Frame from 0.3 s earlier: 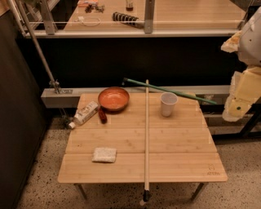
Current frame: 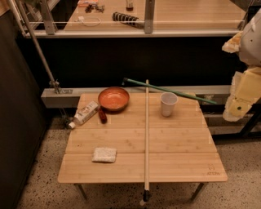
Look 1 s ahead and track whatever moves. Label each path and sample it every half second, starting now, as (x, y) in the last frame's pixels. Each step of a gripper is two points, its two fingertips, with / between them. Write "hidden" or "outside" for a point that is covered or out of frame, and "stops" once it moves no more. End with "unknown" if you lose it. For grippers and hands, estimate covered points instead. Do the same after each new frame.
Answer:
robot gripper with yellow padded fingers: (223, 49)/(230, 119) (243, 59)/(244, 127) (259, 68)/(257, 136)

